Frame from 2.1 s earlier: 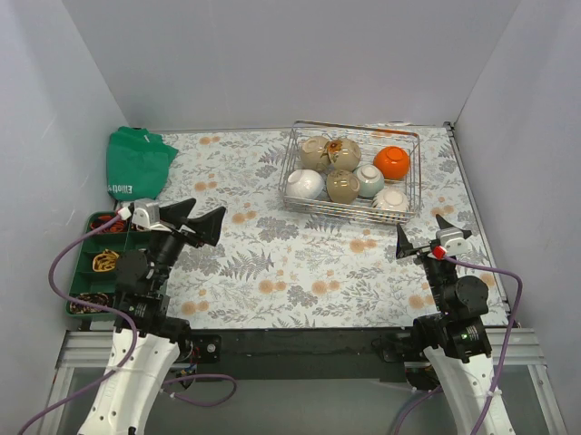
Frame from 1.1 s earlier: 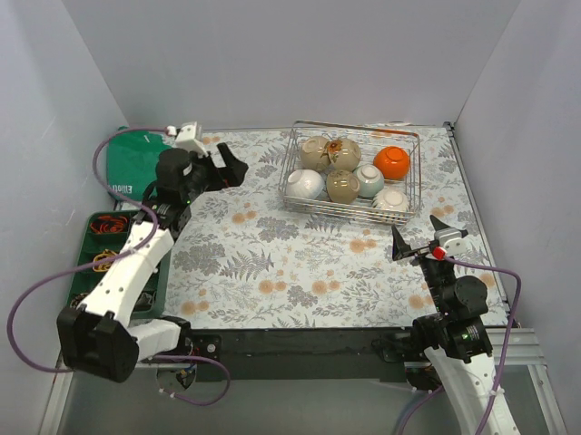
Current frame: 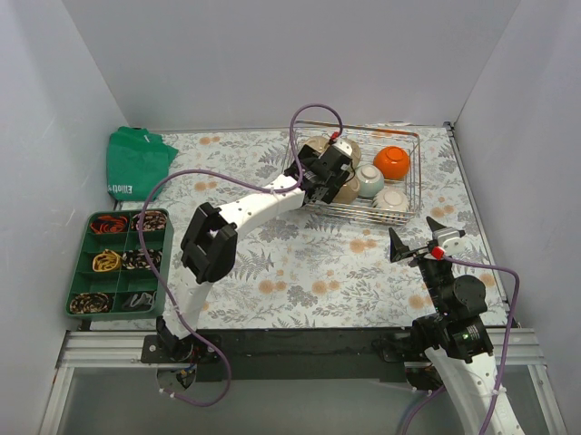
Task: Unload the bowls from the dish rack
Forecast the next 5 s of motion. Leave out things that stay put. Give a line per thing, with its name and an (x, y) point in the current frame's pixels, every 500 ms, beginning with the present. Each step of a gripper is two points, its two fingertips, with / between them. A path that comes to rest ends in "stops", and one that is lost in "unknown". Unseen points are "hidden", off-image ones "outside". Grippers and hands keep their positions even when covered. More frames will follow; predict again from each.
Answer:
white bowl: hidden hidden hidden hidden hidden hidden hidden (272, 186) (270, 210) (272, 228) (273, 232)
robot's left gripper: (295, 173)/(321, 189) (298, 177)/(323, 193) (298, 175)/(322, 191) (298, 176)/(318, 190) (298, 175)/(318, 189) (297, 162)/(319, 175) (293, 155)/(320, 163) (252, 171)/(277, 166) (254, 218)/(273, 209) (258, 233)/(274, 222) (257, 232)/(272, 222)
robot's right gripper: (390, 227)/(425, 216) (390, 227)/(425, 216) (389, 227)/(424, 216) (389, 227)/(424, 217) (389, 228)/(424, 217) (389, 228)/(424, 217) (384, 230)/(419, 216) (356, 237)/(379, 214) (302, 257)/(312, 232) (265, 257)/(270, 231) (263, 250)/(263, 250)

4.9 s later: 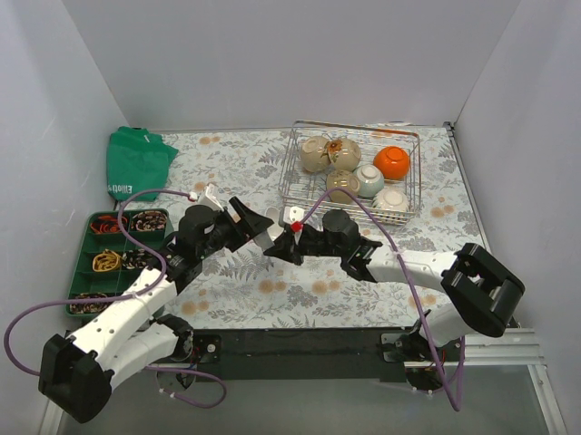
white bowl: (270, 229) (282, 241) hidden hidden (309, 251) stops
robot's left gripper: (258, 233)/(273, 222) (233, 216)/(259, 206) (193, 212)/(227, 204) (188, 214)/(222, 205) (188, 214)/(222, 206) (192, 215)/(226, 208) (197, 216)/(230, 210) stops
robot's right gripper: (263, 250)/(263, 250) (277, 258)/(277, 258) (300, 262)/(300, 262) (299, 273)/(301, 268) (284, 268)/(296, 239) (306, 209)/(332, 190) (323, 182)/(352, 173) (326, 156)/(354, 146) (330, 163)/(355, 152) (334, 160)/(355, 150) (339, 148)/(361, 138)

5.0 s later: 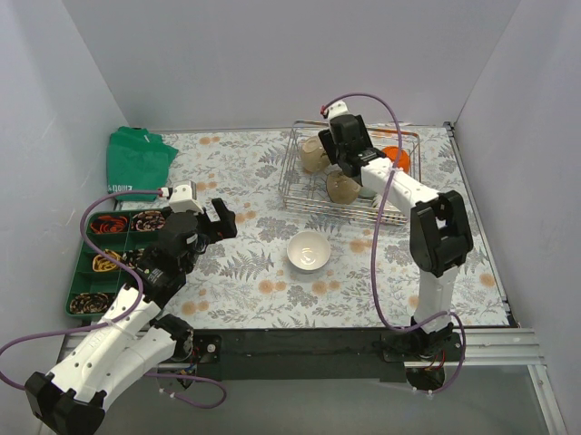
beige bowl with white interior: hidden hidden (363, 146) (363, 147) (363, 147) (363, 146) (372, 148) (361, 169) (327, 218) (319, 234) (317, 238)
robot's left gripper: (200, 217)/(234, 212) (203, 218)/(236, 214) (205, 220)/(238, 216) (206, 221)/(239, 217) (207, 222)/(240, 218) (207, 222)/(239, 218) (206, 221)/(239, 217) (226, 221)/(256, 222) (269, 218)/(297, 221) (291, 232)/(312, 236) (298, 232)/(301, 232)
robot's right gripper: (338, 149)/(361, 140) (354, 128)/(354, 128) (373, 145)/(385, 144) (377, 146)/(388, 147) (375, 145)/(380, 146) (381, 143)/(381, 143) (393, 142)/(393, 142) (383, 158)/(383, 158) (343, 208)/(343, 208) (333, 219)/(333, 219) (335, 224)/(335, 224)

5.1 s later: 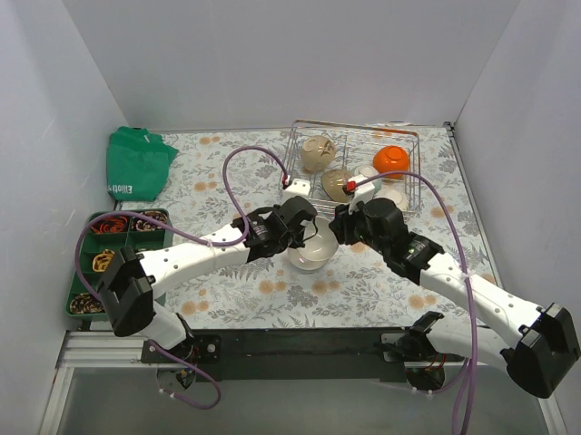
beige bowl with white interior: (316, 239) (265, 211) (243, 217) (243, 226) stops
robot's left gripper: (295, 232)/(298, 232) (242, 212)/(245, 212) (217, 222)/(219, 221) (223, 232)/(227, 231) (216, 231)/(235, 222) (206, 198)/(237, 188) (253, 159)/(286, 158) (294, 135)/(325, 140) (307, 141)/(335, 151) (305, 144)/(332, 155) (255, 136)/(291, 142)
robot's right gripper: (329, 224)/(339, 219) (325, 222)/(350, 210) (338, 225)/(367, 215) (343, 224)/(372, 216) (344, 224)/(373, 216) (345, 223)/(375, 216) (345, 222)/(374, 215) (347, 228)/(376, 221) (346, 231)/(375, 225) (347, 206)/(376, 201) (338, 175)/(365, 173)

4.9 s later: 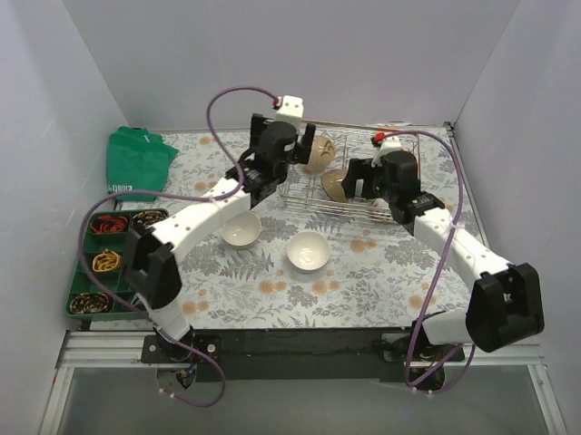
robot's left gripper: (266, 134)/(301, 141) (214, 186)/(250, 188) (210, 182)/(247, 183) (209, 181)/(246, 182) (209, 181)/(246, 181) (211, 182)/(247, 183) stops
robot's right gripper: (342, 182)/(370, 179) (319, 147)/(343, 151) (314, 142)/(336, 148) (314, 143)/(337, 151) (316, 140)/(339, 152) (317, 140)/(340, 152) (314, 142)/(335, 151) (312, 142)/(331, 151) (310, 145)/(329, 151) (308, 146)/(328, 149) (307, 147)/(326, 147)

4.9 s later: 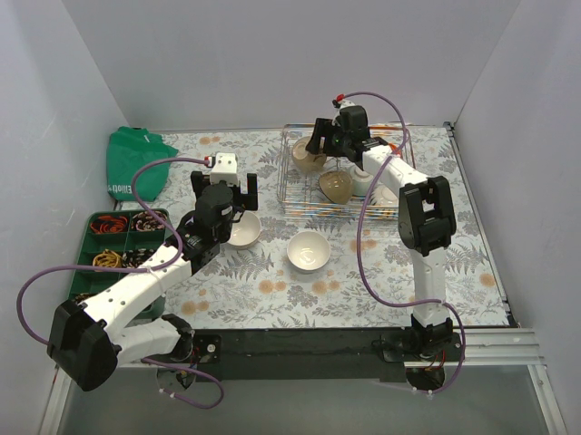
beige floral bowl: (309, 155) (310, 146) (316, 147) (309, 153) (306, 171) (303, 179) stops
robot's right gripper: (307, 147)/(326, 148) (306, 139)/(326, 135) (309, 140)/(329, 128) (301, 148)/(321, 136) (299, 159)/(321, 156) (298, 169)/(320, 170) (298, 172)/(319, 174) (296, 169)/(319, 173) (294, 169)/(317, 172) (295, 172)/(315, 174) (294, 169)/(314, 167)

